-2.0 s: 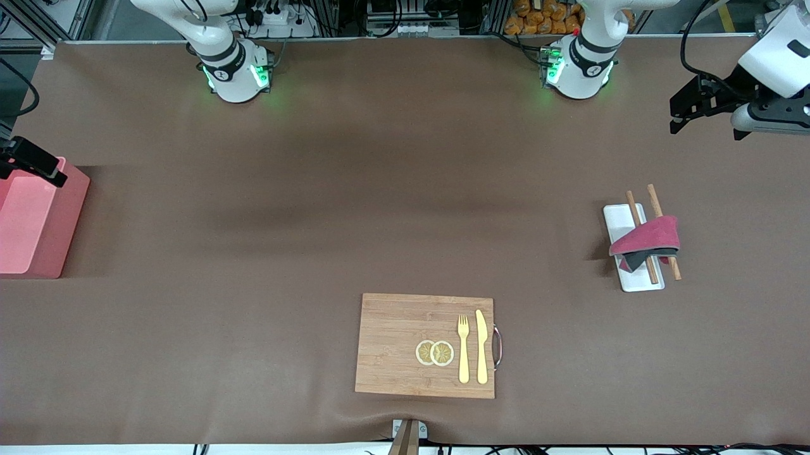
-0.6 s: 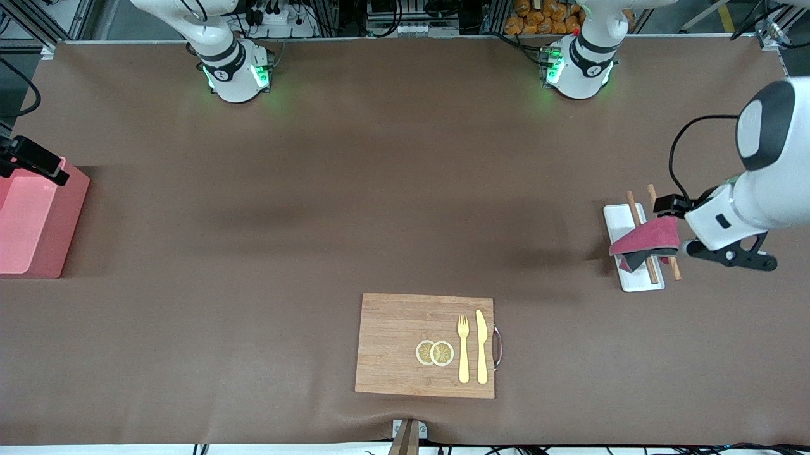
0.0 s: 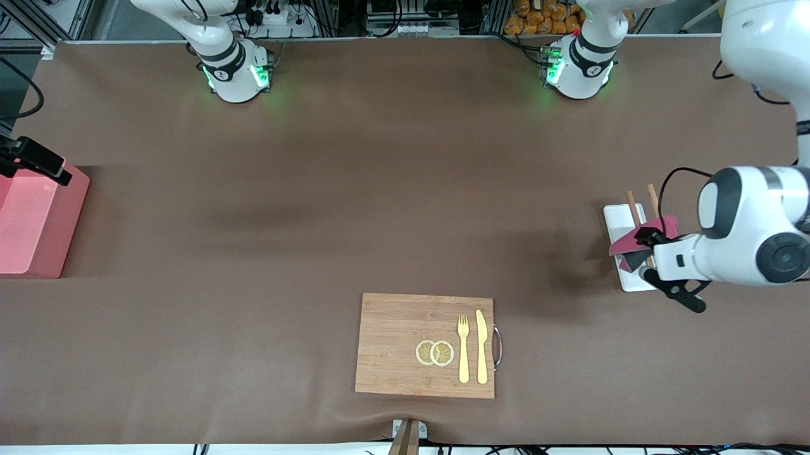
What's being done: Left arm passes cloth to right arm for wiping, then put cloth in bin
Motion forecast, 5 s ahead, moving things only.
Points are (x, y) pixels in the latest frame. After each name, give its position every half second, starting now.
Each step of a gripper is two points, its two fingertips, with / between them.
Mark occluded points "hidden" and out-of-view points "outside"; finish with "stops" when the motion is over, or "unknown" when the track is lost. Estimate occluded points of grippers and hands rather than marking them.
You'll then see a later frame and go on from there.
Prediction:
pink and grey cloth: (645, 241) (645, 241) (644, 240) (642, 235) (645, 235) (653, 233) (653, 229) (578, 217) (472, 201) (377, 185) (336, 168)
robot's left gripper: (640, 242)/(674, 264) (638, 238)/(668, 261) (634, 232)/(661, 253) (637, 232)/(654, 245) (646, 237)/(647, 238) (658, 234)/(659, 235) (665, 226)/(667, 227) (601, 212)/(603, 212) (480, 197)/(481, 197) (382, 176)/(384, 176) (342, 155)/(344, 155)
robot's right gripper: (16, 173)/(67, 181) (18, 173)/(69, 181) (19, 173)/(69, 181) (19, 173)/(69, 181) (19, 174)/(70, 181) (20, 174)/(70, 181) (34, 172)/(84, 178) (96, 162)/(138, 175) (177, 149)/(204, 179) (246, 155)/(263, 194) (300, 176)/(315, 214)

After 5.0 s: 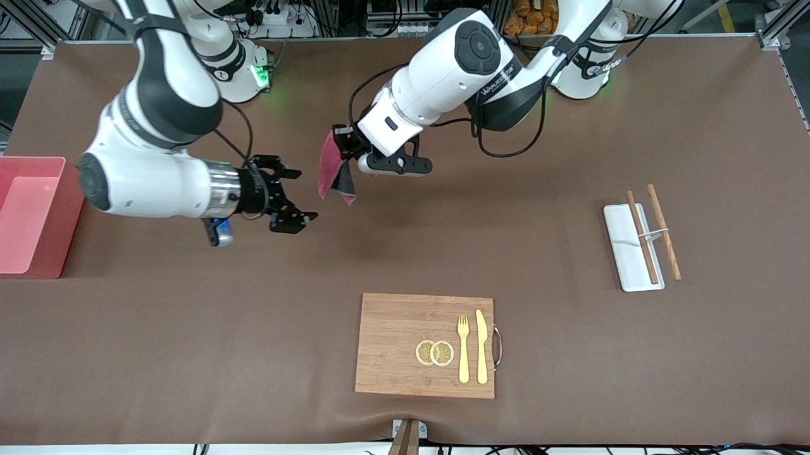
pink and grey cloth: (335, 168) (337, 168) (343, 169) (334, 171) (318, 185) (292, 210) (224, 231) (137, 240) (163, 241) (237, 238) (270, 233)
robot's left gripper: (341, 154)/(343, 154) (340, 154)/(341, 154) (340, 154)/(341, 155) (338, 156)/(344, 157) (332, 160)/(369, 163) (423, 215)/(463, 209) (514, 247)/(554, 233) (579, 249)/(620, 236) (640, 215)/(688, 206) (667, 155)/(721, 155) (676, 139)/(733, 145)
robot's right gripper: (301, 176)/(316, 214) (325, 161)/(343, 198) (347, 159)/(359, 179) (346, 171)/(348, 175) (298, 192)/(300, 194) (294, 217)/(296, 219) (215, 239)/(218, 240) (131, 245)/(134, 245) (147, 247)/(149, 247) (236, 242)/(239, 243) (271, 238)/(274, 239)

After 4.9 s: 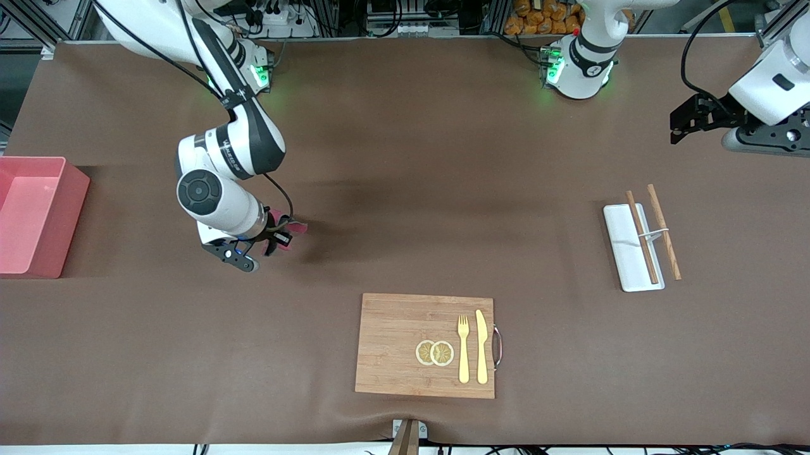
pink and grey cloth: (283, 231) (237, 237) (140, 242) (40, 220) (5, 214) (14, 231) (16, 236) stops
robot's left gripper: (674, 140)/(729, 146) (671, 138)/(727, 144) (658, 136)/(715, 144) (672, 125)/(731, 132) (670, 120)/(729, 128) (650, 128)/(707, 134) (659, 135)/(715, 139) (657, 135)/(714, 139) (665, 137)/(722, 141) (668, 139)/(726, 143) (671, 139)/(729, 143)
robot's right gripper: (275, 237)/(278, 238) (235, 243)/(238, 245) (135, 248)/(138, 249) (25, 227)/(28, 227) outside outside/(2, 232) outside outside/(24, 240) (34, 238)/(78, 234) (24, 198)/(74, 197) (7, 165)/(60, 165)

